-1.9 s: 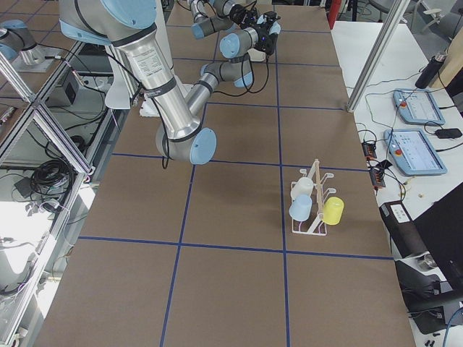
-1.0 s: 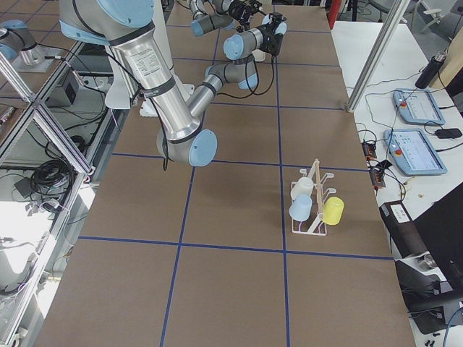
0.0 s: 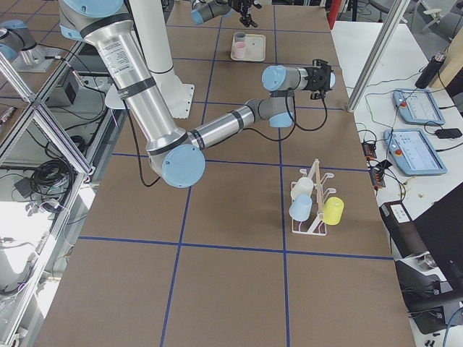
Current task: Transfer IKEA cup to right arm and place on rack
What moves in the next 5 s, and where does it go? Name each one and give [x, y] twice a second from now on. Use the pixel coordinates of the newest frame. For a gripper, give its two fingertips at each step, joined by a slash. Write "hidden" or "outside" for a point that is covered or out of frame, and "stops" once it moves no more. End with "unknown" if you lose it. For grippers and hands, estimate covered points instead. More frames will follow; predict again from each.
light blue cup: [327, 80] [336, 117] [345, 154] [346, 170] [343, 179] [336, 181] [333, 186] [333, 191] [332, 196] stops
robot's left gripper: [257, 25]/[260, 8] [263, 23]/[266, 12] [262, 23]/[265, 17] [261, 22]/[264, 18] [261, 22]/[264, 18] [260, 23]/[263, 18] [260, 23]/[263, 19] [260, 24]/[263, 19] [260, 24]/[263, 19] [259, 23]/[262, 20] [258, 15]/[259, 17]
robot's right gripper: [332, 73]/[331, 89] [344, 108]/[345, 123] [356, 146]/[360, 159] [358, 164]/[364, 177] [349, 173]/[355, 186] [342, 174]/[348, 187] [338, 176]/[344, 189] [340, 181]/[345, 194] [341, 180]/[347, 195] [341, 169]/[349, 187] [337, 151]/[346, 171]

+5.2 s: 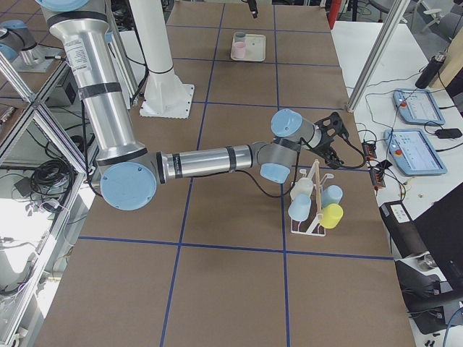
grey cup: [239, 38] [239, 38] [239, 38] [239, 38] [239, 38] [243, 33] [249, 27] [270, 21] [291, 15] [296, 14] [296, 14]
robot's left gripper: [256, 14]/[255, 17] [250, 15]/[247, 21] [249, 19]/[246, 26] [244, 25]/[241, 32] [241, 30]/[237, 36] [237, 33]/[237, 34] [248, 19]/[248, 19] [272, 9]/[272, 10] [286, 12]/[286, 12] [290, 15]/[291, 14] [290, 14]/[291, 13]
robot's right gripper: [333, 143]/[342, 163] [325, 122]/[332, 143] [322, 113]/[327, 135] [320, 111]/[326, 133] [320, 110]/[326, 132] [320, 108]/[326, 130] [320, 102]/[326, 124] [313, 84]/[316, 106] [310, 61]/[309, 84] [301, 37]/[298, 59] [295, 23]/[291, 45]

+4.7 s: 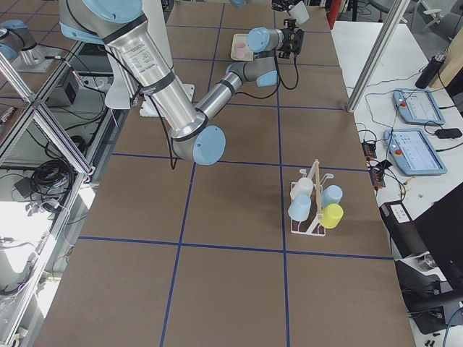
grey cup: [299, 13] [295, 14] [290, 15] [286, 16] [284, 25] [283, 29] [281, 30] [280, 30] [281, 30] [285, 31] [291, 39]
robot's left gripper: [291, 14]/[292, 14] [288, 12]/[289, 11] [282, 12]/[282, 12] [278, 21]/[278, 20] [274, 28]/[275, 28] [273, 31]/[273, 30] [270, 33]/[270, 33] [269, 34]/[270, 33] [269, 34]/[270, 32] [263, 38]/[274, 24] [261, 37]/[274, 20]
robot's right gripper: [297, 29]/[293, 50] [294, 22]/[290, 43] [292, 19]/[288, 40] [289, 18]/[284, 38] [287, 20]/[281, 39] [287, 20]/[281, 40] [287, 20]/[281, 39] [286, 21]/[281, 39] [286, 22]/[282, 36] [287, 22]/[283, 36] [300, 29]/[295, 44]

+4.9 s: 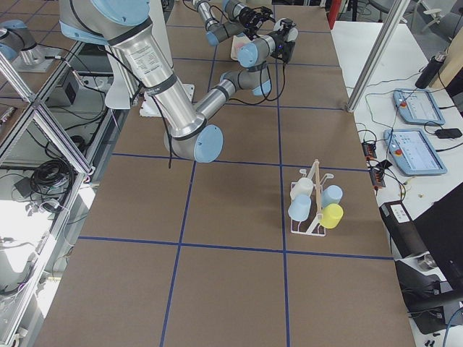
grey cup: [288, 31] [300, 60] [311, 89] [315, 118] [312, 144] [308, 155] [306, 157] [305, 160] [305, 162] stops
robot's left gripper: [261, 38]/[274, 21] [257, 35]/[268, 17] [253, 36]/[262, 21] [251, 37]/[257, 29] [251, 31]/[255, 27] stops
robot's right gripper: [295, 25]/[291, 40] [310, 46]/[307, 62] [317, 79]/[316, 95] [322, 117]/[323, 132] [317, 138]/[321, 152] [313, 146]/[317, 160] [311, 151]/[315, 164] [310, 152]/[314, 164] [310, 154]/[315, 167] stops

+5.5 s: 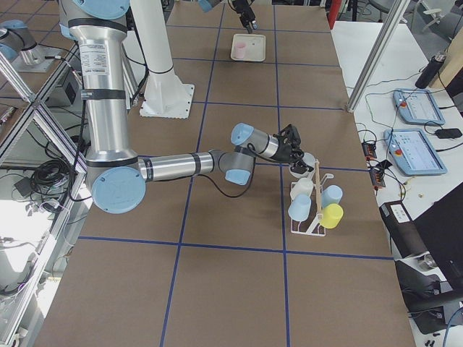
grey cup: [302, 165] [302, 167] [302, 168] [301, 171] [300, 175] stops
robot's left gripper: [251, 33]/[255, 29] [251, 33]/[255, 29] [251, 33]/[255, 29] [251, 32]/[255, 28] [249, 31]/[253, 29] [249, 22]/[250, 24] [246, 28]/[245, 33] [241, 35]/[240, 41] [238, 40]/[237, 45] [238, 43]/[237, 46] [238, 45]/[238, 45]
robot's right gripper: [308, 158]/[312, 170] [308, 160]/[312, 172] [308, 162]/[312, 174] [306, 160]/[312, 176] [305, 153]/[311, 169] [298, 132]/[306, 148] [292, 111]/[299, 128] [293, 95]/[298, 114] [295, 89]/[300, 109] stops

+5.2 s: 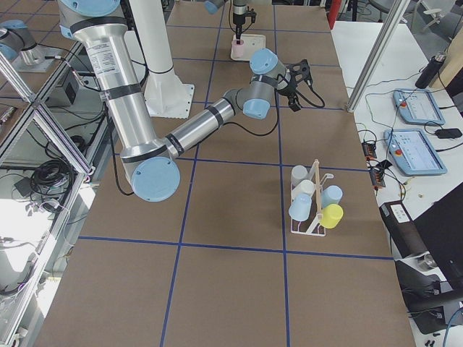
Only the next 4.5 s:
pink cup: [238, 48] [255, 37] [270, 28] [276, 25] [283, 22] [286, 21] [282, 27] [277, 32] [276, 34] [276, 35]
robot's left gripper: [238, 43]/[238, 43] [249, 28]/[249, 28] [268, 26]/[269, 26] [277, 30]/[278, 30] [281, 30]/[281, 30] [279, 25]/[280, 24] [274, 31]/[275, 30] [270, 38]/[271, 38] [269, 42]/[269, 42] [268, 43]/[269, 43]
robot's right gripper: [296, 88]/[300, 107] [295, 83]/[299, 103] [293, 65]/[294, 85] [292, 48]/[290, 69] [291, 32]/[287, 54] [291, 26]/[286, 47] [289, 27]/[284, 46] [288, 28]/[283, 47] stops

